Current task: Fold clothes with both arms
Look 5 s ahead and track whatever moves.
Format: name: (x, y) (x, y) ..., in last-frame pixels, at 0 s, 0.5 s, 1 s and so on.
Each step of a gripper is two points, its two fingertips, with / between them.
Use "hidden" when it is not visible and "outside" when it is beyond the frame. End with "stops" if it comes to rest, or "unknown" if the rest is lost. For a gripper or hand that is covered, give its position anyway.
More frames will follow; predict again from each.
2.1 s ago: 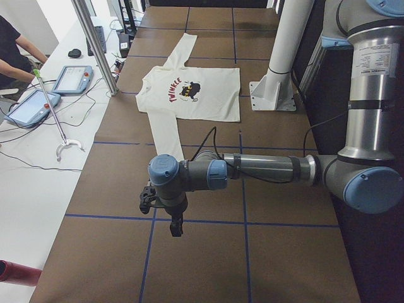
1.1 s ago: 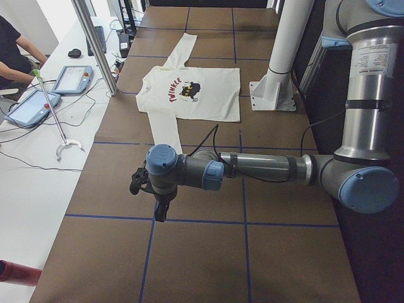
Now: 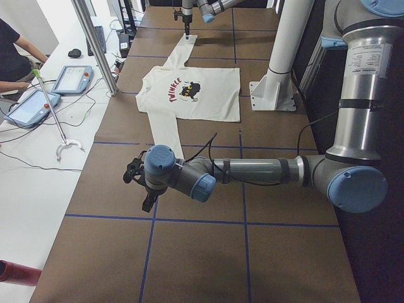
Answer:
robot's left gripper: (150, 207)/(160, 187) (150, 205)/(160, 186) (150, 206)/(161, 186) (150, 205)/(161, 185) (150, 205)/(161, 185) (151, 204)/(162, 184) (151, 202)/(162, 182) (152, 198)/(162, 179) (155, 197)/(166, 177) (162, 198)/(173, 178) (165, 197)/(175, 176)
robot's right gripper: (188, 40)/(187, 35) (189, 37)/(189, 32) (189, 37)/(189, 32) (190, 38)/(190, 32) (190, 38)/(191, 34) (191, 37)/(191, 37) (189, 38)/(189, 38) (177, 39)/(177, 39) (159, 47)/(159, 47) (159, 82)/(159, 82) (163, 96)/(163, 95)

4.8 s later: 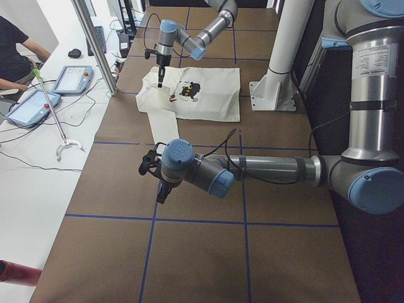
robot's left gripper: (164, 197)/(175, 177) (166, 196)/(175, 176) (166, 196)/(175, 176) (166, 195)/(175, 175) (163, 189)/(169, 168) (169, 175)/(169, 157) (176, 179)/(174, 164) (174, 184)/(171, 169) (175, 184)/(172, 169) (176, 183)/(173, 168) (175, 181)/(173, 172)
robot's right gripper: (161, 93)/(161, 93) (164, 97)/(164, 97) (169, 101)/(169, 101) (175, 104)/(175, 102) (172, 93)/(173, 88) (169, 71)/(171, 64) (173, 52)/(174, 45) stops

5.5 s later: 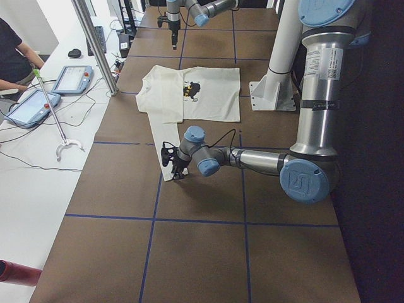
cream long-sleeved shirt: (184, 102) (184, 102) (184, 101) (185, 100) (186, 97) (187, 93) stops
robot's left gripper: (175, 180)/(174, 173) (174, 176)/(174, 176) (176, 171)/(176, 170) (176, 150)/(176, 149) (170, 110)/(170, 110) (168, 63)/(168, 62) (170, 47)/(170, 47) (174, 56)/(172, 54) (181, 62)/(177, 51) (185, 76)/(183, 64) (196, 92)/(196, 79)
robot's right gripper: (175, 50)/(177, 43) (176, 50)/(177, 43) (176, 50)/(177, 43) (176, 50)/(177, 43) (183, 42)/(184, 35) (189, 36)/(190, 29) (190, 36)/(191, 29) (190, 36)/(191, 29) (189, 37)/(190, 30) (192, 44)/(193, 38) (212, 57)/(213, 51)

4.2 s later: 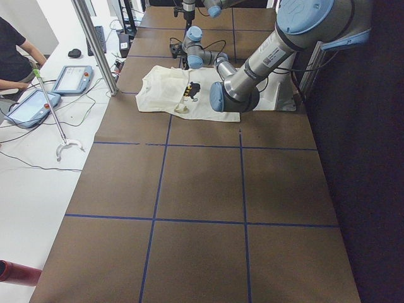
robot's left gripper: (183, 69)/(179, 56) (189, 83)/(189, 71) (202, 97)/(203, 84) (205, 97)/(206, 84) (205, 95)/(206, 82) (205, 95)/(206, 82) (205, 95)/(206, 82) (205, 95)/(206, 82) (205, 96)/(206, 82) (205, 98)/(206, 85) (219, 107)/(216, 94)
robot's right gripper: (189, 39)/(190, 32) (200, 50)/(201, 44) (223, 63)/(225, 57) (237, 71)/(238, 65) (238, 74)/(240, 68) (238, 74)/(239, 69) (238, 73)/(239, 70) (237, 72)/(237, 70) (236, 72)/(237, 70) (235, 70)/(235, 70) (232, 67)/(232, 67)

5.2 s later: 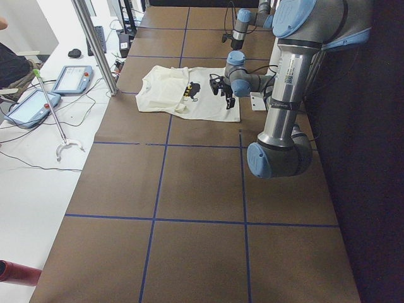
cream long-sleeved shirt: (189, 93) (189, 93) (189, 93) (189, 93) (189, 93) (189, 93) (189, 92) (189, 92) (195, 91) (205, 90) (211, 89)
robot's left gripper: (227, 109)/(222, 96) (238, 114)/(231, 105) (238, 121)/(232, 113) (238, 122)/(233, 115) (237, 122)/(234, 117) (238, 121)/(236, 119) (238, 122)/(237, 120) (238, 118)/(238, 118) (245, 107)/(245, 107) (258, 94)/(258, 94) (260, 92)/(260, 92)
robot's right gripper: (232, 67)/(232, 67) (231, 67)/(231, 67) (230, 66)/(230, 66) (229, 66)/(229, 66) (229, 66)/(229, 66) (229, 66)/(229, 66) (229, 66)/(229, 65) (229, 65)/(229, 64) (232, 58)/(232, 58) (247, 51)/(247, 51) (252, 47)/(252, 47)

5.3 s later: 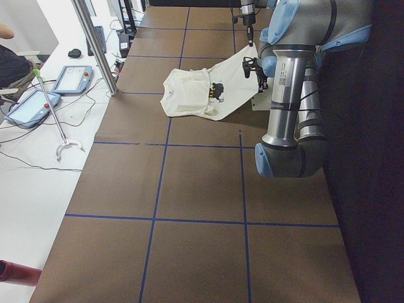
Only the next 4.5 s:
cream long-sleeved shirt: (211, 89) (200, 91) (193, 92) (190, 93) (186, 94) stops
robot's left gripper: (256, 91)/(256, 91) (237, 93)/(237, 93) (207, 93)/(207, 93) (180, 105)/(180, 105) (165, 116)/(165, 116) (161, 116)/(161, 116) (161, 116)/(161, 112) (161, 118)/(159, 106) (162, 113)/(160, 101) (162, 113)/(160, 101)
robot's right gripper: (247, 46)/(247, 46) (227, 48)/(227, 48) (201, 46)/(201, 46) (174, 56)/(175, 56) (163, 59)/(163, 59) (165, 62)/(165, 62) (166, 63)/(167, 62) (174, 60)/(178, 57) (197, 63)/(200, 59) (197, 73)/(199, 69)

